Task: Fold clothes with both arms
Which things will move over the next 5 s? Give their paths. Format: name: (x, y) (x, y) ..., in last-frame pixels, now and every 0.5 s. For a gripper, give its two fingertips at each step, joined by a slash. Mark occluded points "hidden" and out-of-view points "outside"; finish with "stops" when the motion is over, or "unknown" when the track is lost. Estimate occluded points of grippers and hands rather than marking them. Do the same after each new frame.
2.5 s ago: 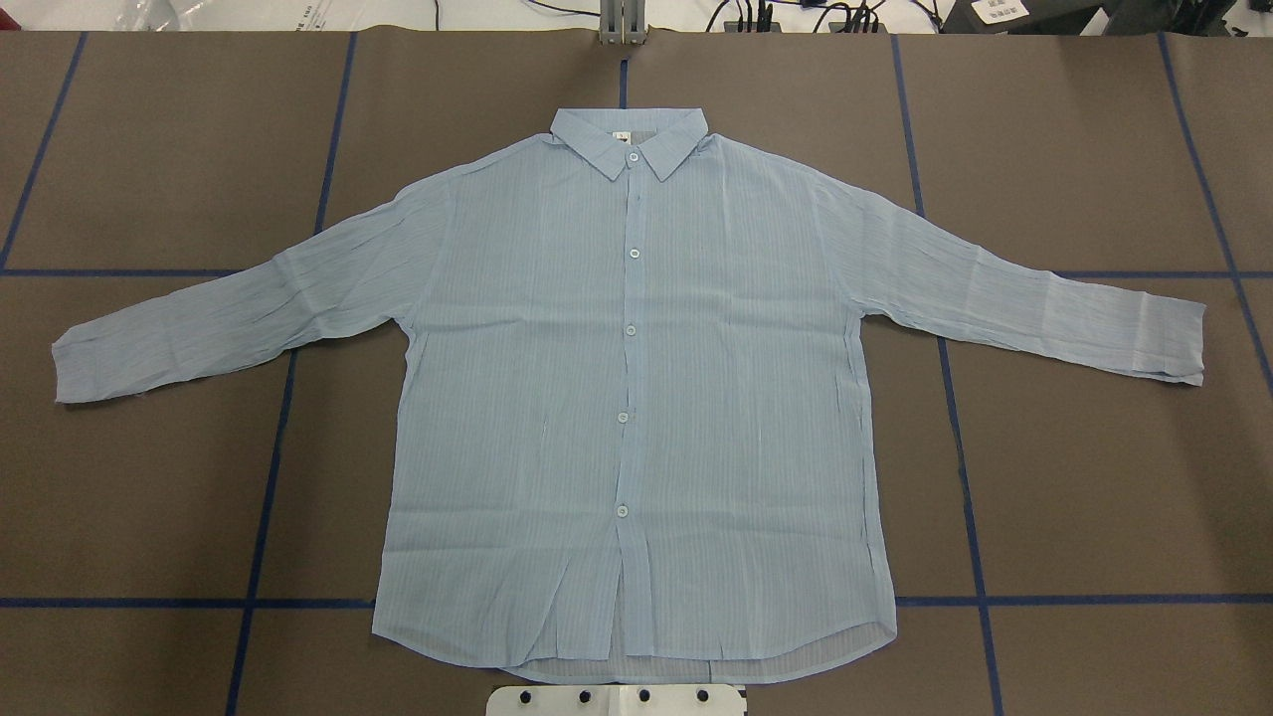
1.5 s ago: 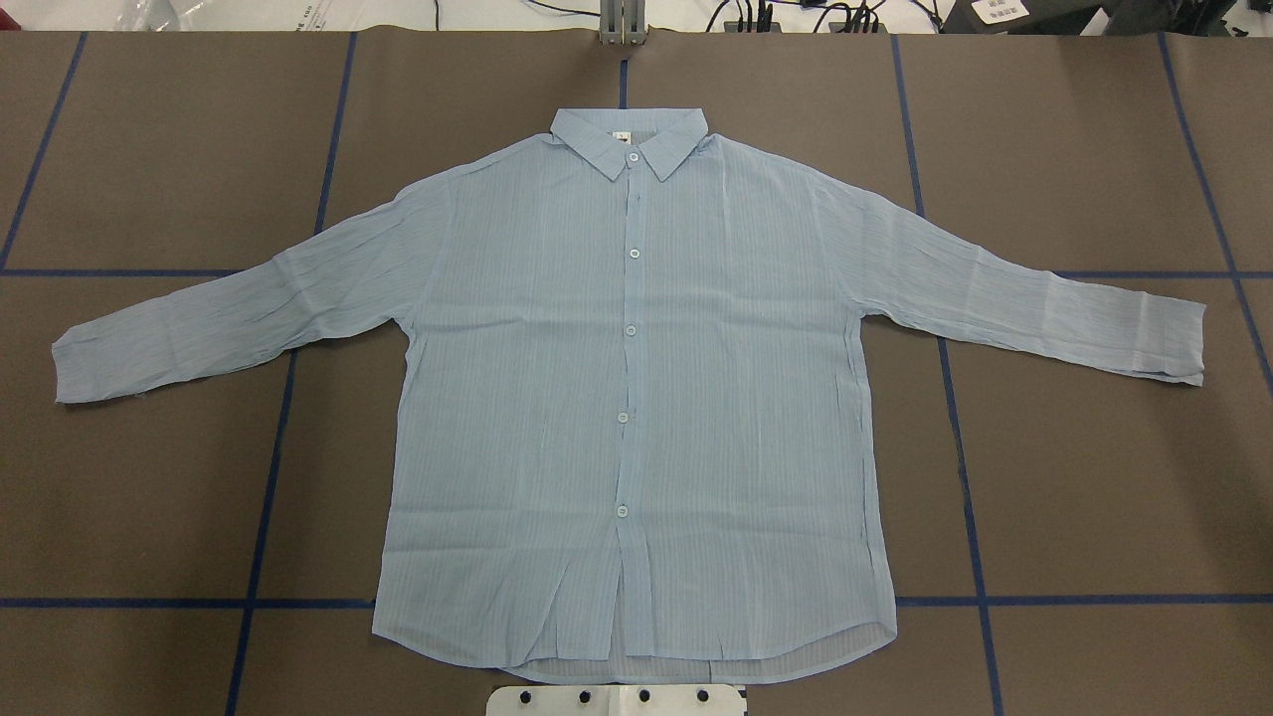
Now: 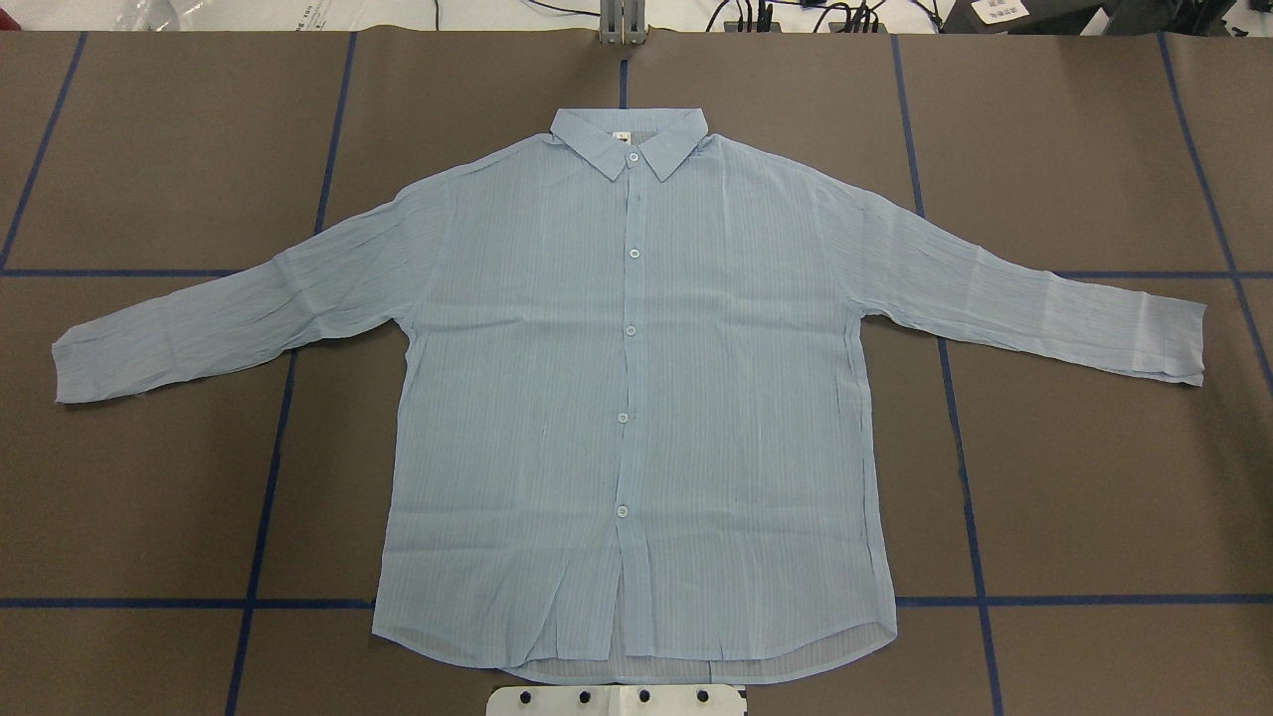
robot's right gripper: outside (1211, 257)/outside (1184, 289)/(1237, 277) (1187, 314)/(1231, 302) (1181, 305)/(1217, 295) (1181, 306)/(1212, 298) (1185, 309)/(1201, 305) (1180, 293)/(1181, 293) (1134, 220)/(1134, 220) (1000, 138)/(1000, 138) (824, 116)/(824, 116)

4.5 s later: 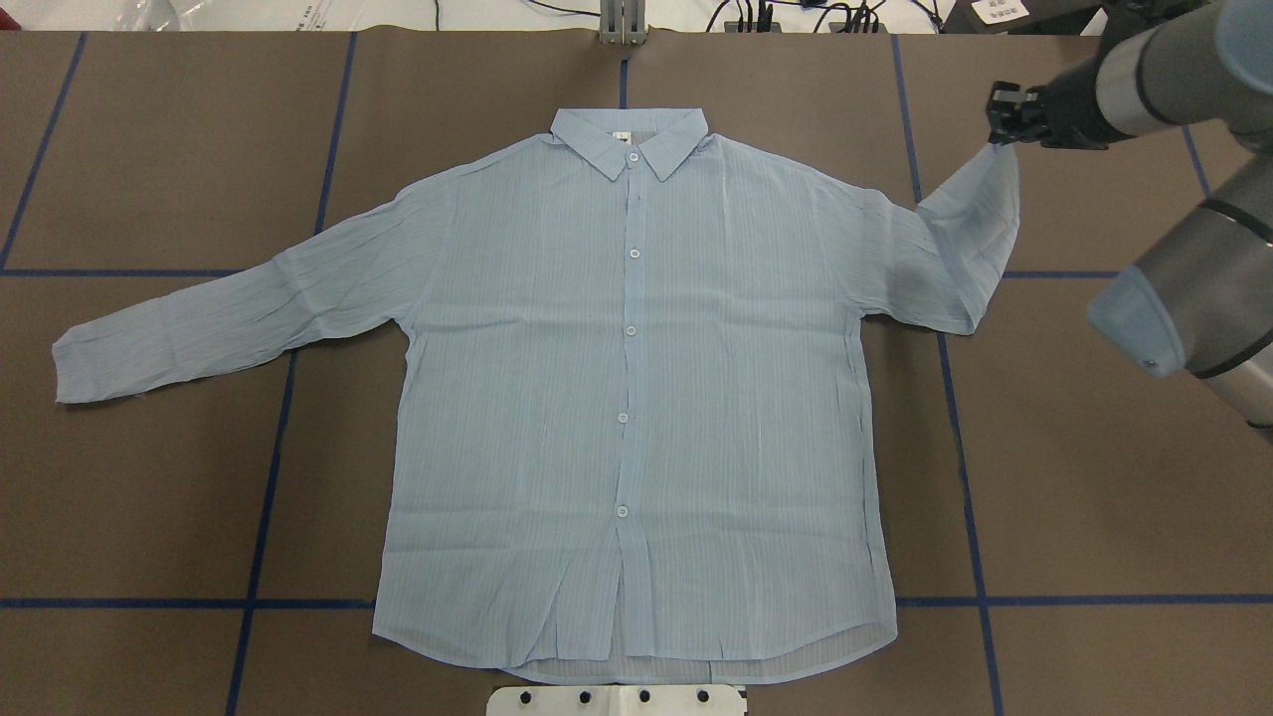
light blue button-up shirt: (623, 382) (609, 385) (601, 389) stops
robot's left gripper: outside outside outside outside outside outside outside outside/(3, 293) outside/(52, 345) (32, 361)/(86, 378) (47, 382)/(97, 399)
robot's right gripper: (988, 134)/(988, 134) (815, 116)/(815, 117) (670, 124)/(670, 124) (587, 168)/(587, 168) (519, 164)/(541, 169) (510, 130)/(585, 154) (699, 103)/(779, 117) (976, 117)/(1057, 112) (1153, 157)/(1227, 148) (1168, 166)/(1242, 156) (1168, 166)/(1243, 156)

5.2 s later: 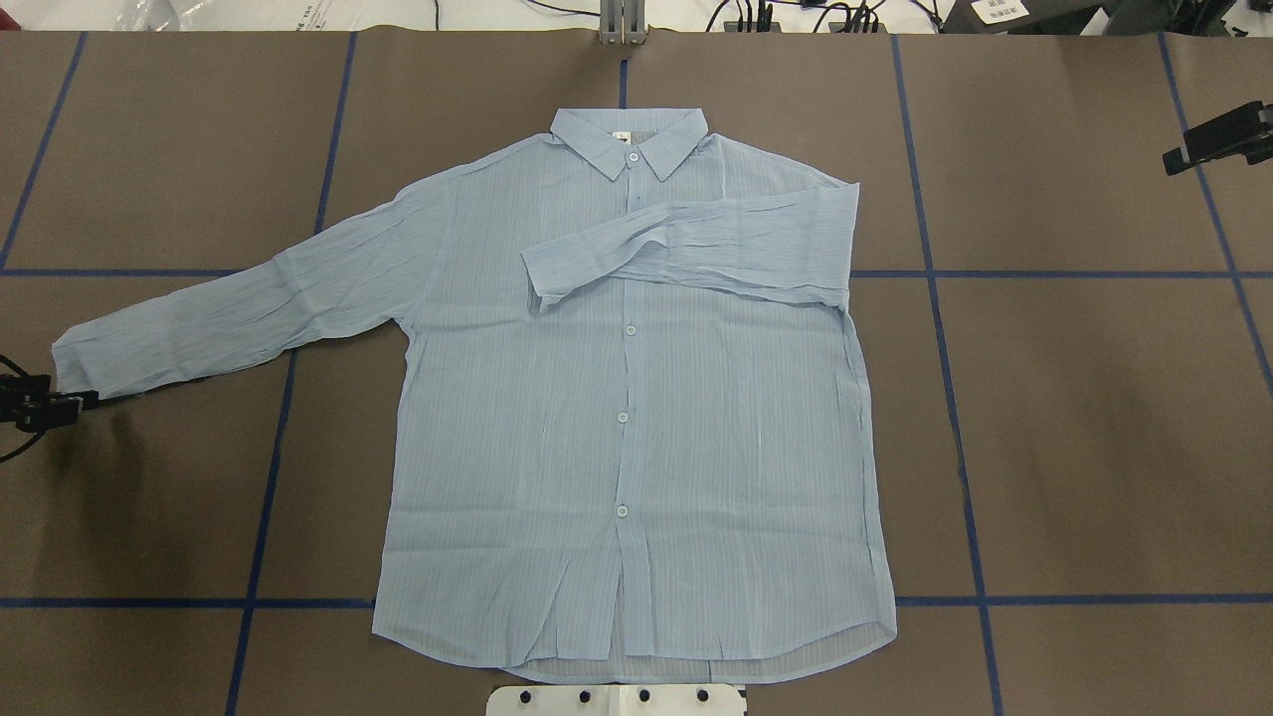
light blue button-up shirt: (597, 394) (597, 394) (597, 394) (597, 394) (598, 394) (603, 394) (613, 394) (624, 397) (632, 400) stops
robot's left gripper: (50, 384)/(96, 400) (53, 385)/(94, 400) (51, 390)/(92, 405) (65, 395)/(87, 403) (84, 395)/(84, 396) (141, 347)/(141, 347) (279, 255)/(279, 255) (484, 215)/(484, 215) (616, 212)/(616, 212) (685, 237)/(685, 237) (731, 307)/(758, 313)

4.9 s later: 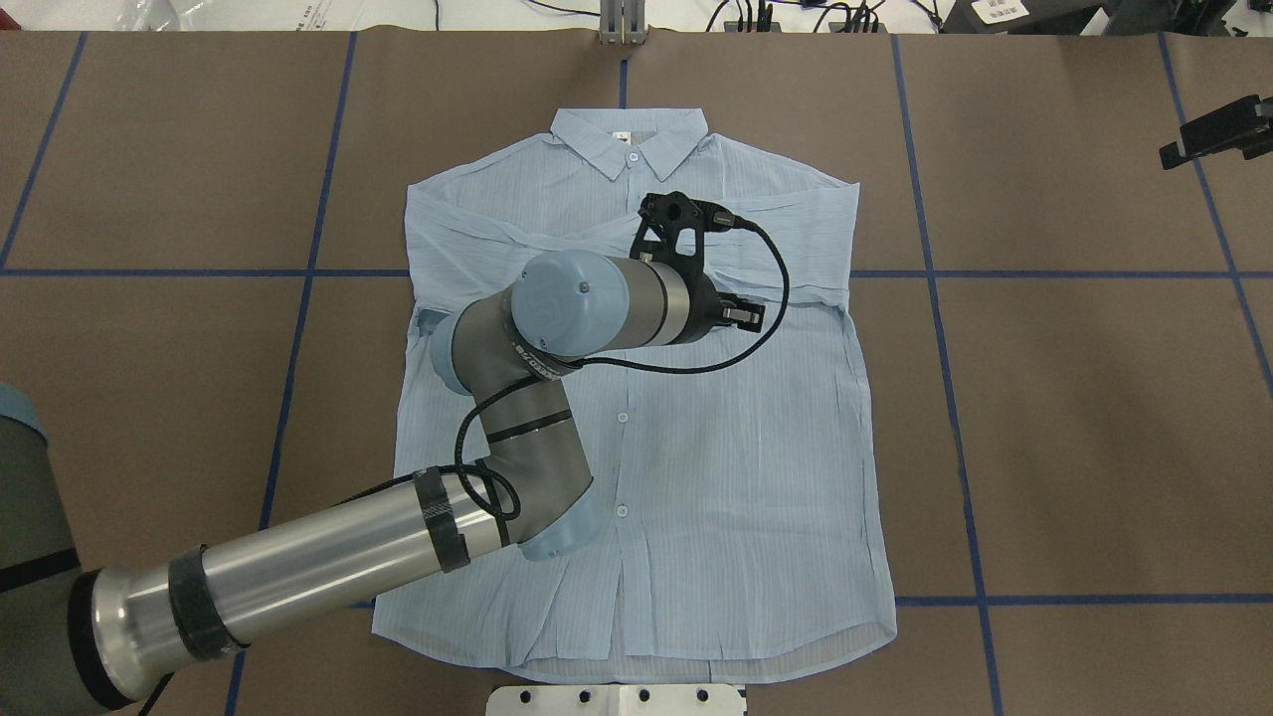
robot's left gripper: (727, 300)/(750, 305) (713, 316)/(783, 332) (619, 330)/(688, 356) (493, 365)/(560, 395) (394, 452)/(462, 473) (374, 554)/(446, 563) (369, 598)/(431, 600) (375, 603)/(419, 604) (386, 606)/(405, 607) (398, 607)/(398, 607) (402, 603)/(402, 603)
robot's right gripper: (1165, 159)/(1240, 150) (1163, 157)/(1238, 149) (1104, 191)/(1182, 191) (957, 326)/(1038, 333) (875, 471)/(957, 480) (866, 508)/(948, 517) (864, 516)/(946, 525) (863, 519)/(945, 528) (864, 522)/(945, 531) (874, 544)/(956, 552) (883, 576)/(945, 585)

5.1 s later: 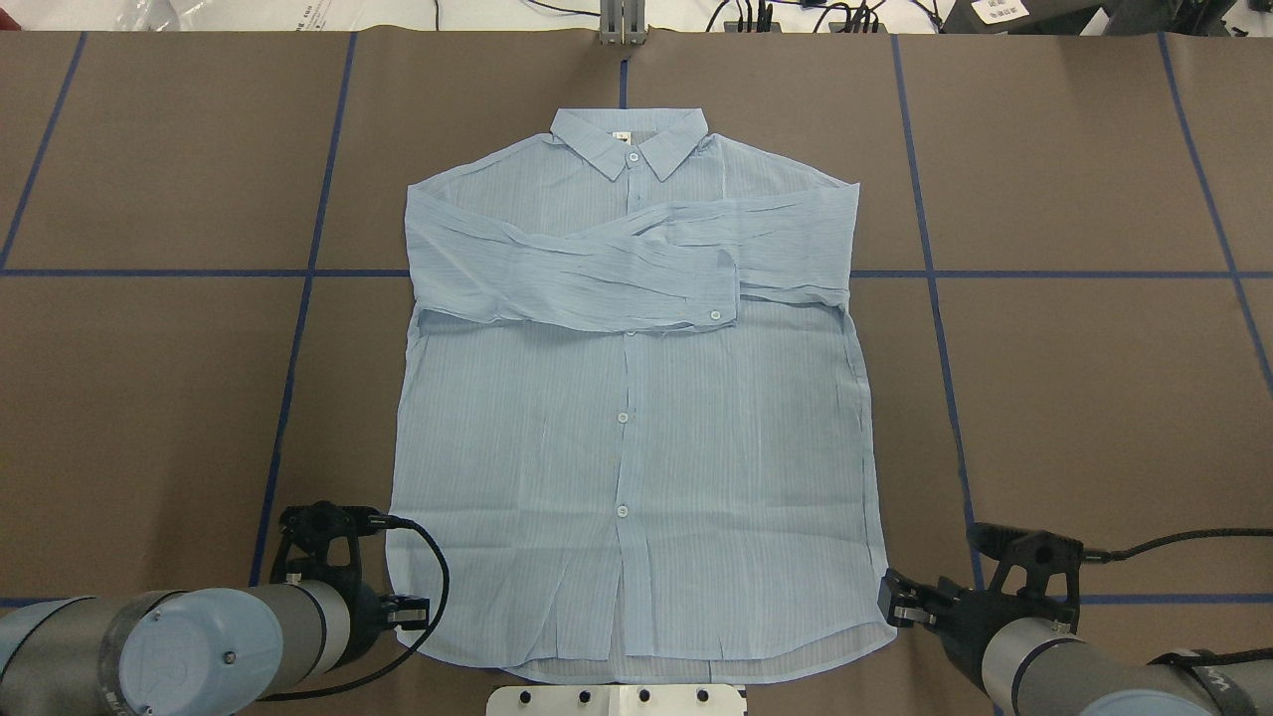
light blue button-up shirt: (634, 404) (634, 404) (634, 404) (634, 404) (634, 404) (637, 432) (636, 478) (633, 488) (628, 423) (625, 374) (627, 365)
robot's left gripper: (402, 601)/(403, 601) (405, 593)/(405, 593) (405, 593)/(405, 593) (404, 593)/(405, 593) (406, 593)/(406, 593) (391, 602)/(392, 602) (310, 682)/(310, 682) (350, 649)/(351, 649) (379, 446)/(380, 446) (417, 304)/(418, 304) (454, 271)/(455, 271)
robot's right gripper: (886, 579)/(940, 587) (887, 595)/(931, 602) (872, 604)/(909, 610) (865, 609)/(893, 613) (875, 621)/(880, 621) (894, 636)/(894, 636) (962, 701)/(962, 701) (960, 645)/(960, 645) (880, 475)/(880, 476) (837, 318)/(837, 318) (822, 256)/(823, 256)

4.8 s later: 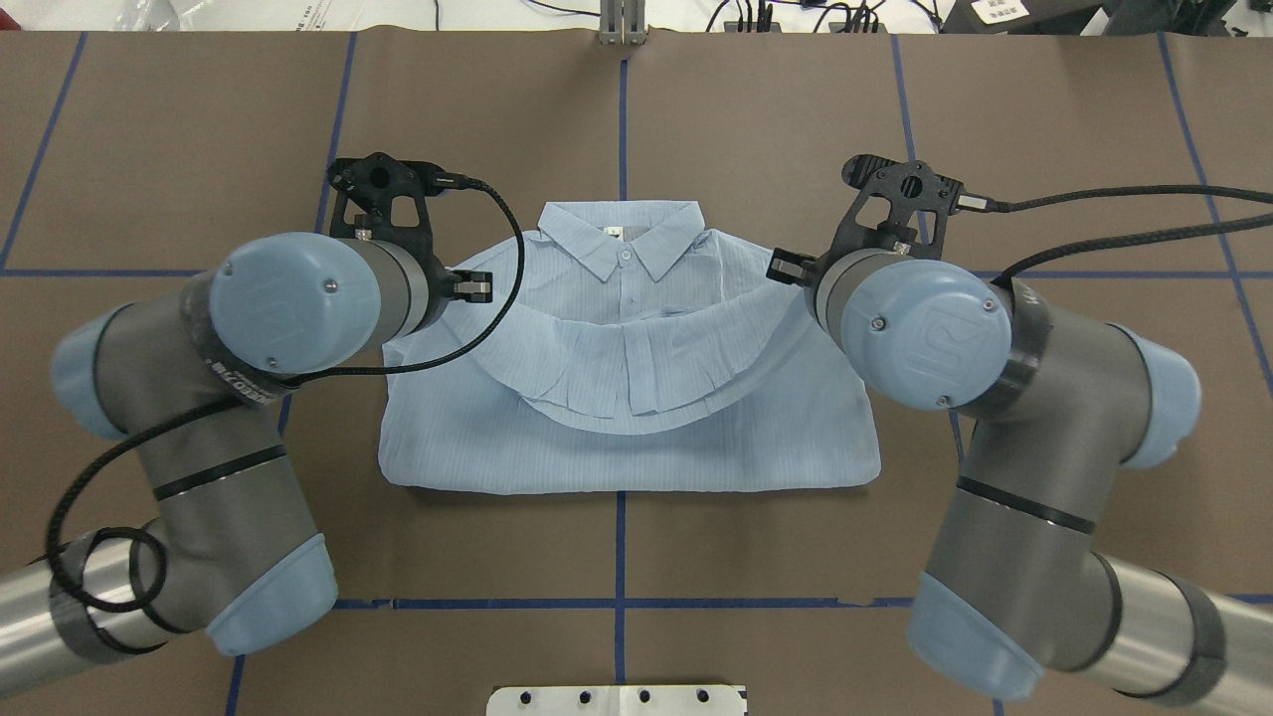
light blue button-up shirt: (627, 366) (627, 359) (627, 352) (627, 352) (627, 352) (627, 352) (627, 352) (626, 352) (625, 350) (623, 349) (597, 348)
robot's left gripper: (449, 279)/(449, 279) (440, 241)/(440, 241) (422, 225)/(422, 225) (420, 231)/(427, 232) (400, 247)/(451, 263) (367, 350)/(435, 368) (387, 420)/(451, 431) (388, 430)/(443, 438) (403, 446)/(443, 453) (418, 445)/(419, 445) (338, 324)/(339, 325)
robot's right gripper: (822, 272)/(822, 272) (834, 237)/(834, 237) (847, 234)/(847, 234) (845, 239)/(855, 241) (801, 236)/(868, 248) stops

